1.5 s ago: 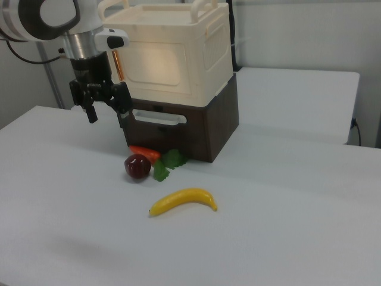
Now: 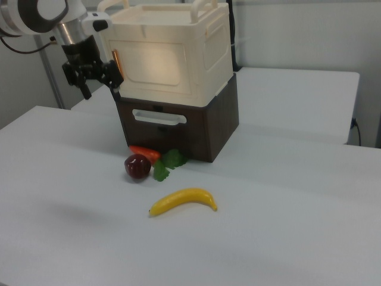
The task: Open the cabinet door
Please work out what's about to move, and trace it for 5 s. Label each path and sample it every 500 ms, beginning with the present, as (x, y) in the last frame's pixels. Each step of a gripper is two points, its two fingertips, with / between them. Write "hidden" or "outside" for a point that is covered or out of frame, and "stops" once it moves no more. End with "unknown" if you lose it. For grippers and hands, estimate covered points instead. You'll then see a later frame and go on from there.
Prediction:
gripper: (118, 99)/(91, 98) (119, 79)/(95, 78) (128, 69)/(104, 70) (127, 67)/(106, 68) (126, 68)/(112, 68) (121, 68)/(111, 68) (120, 65)/(111, 66) (120, 62)/(114, 63) (120, 62)/(116, 62) (118, 64)/(115, 64) (115, 67)/(112, 67)

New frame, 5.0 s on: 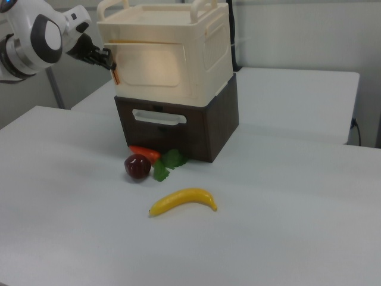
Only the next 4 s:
cream cabinet door with copper handle: (149, 69) (146, 71) (145, 72) (145, 73) (145, 76) (145, 81) (149, 84) (161, 88) (172, 91)
gripper: (115, 67)/(111, 67) (115, 79)/(100, 78) (102, 77)/(82, 73) (98, 52)/(77, 47) (104, 45)/(81, 39) (105, 58)/(84, 53) (103, 70)/(82, 66) (120, 98)/(98, 97) (126, 120)/(103, 115)

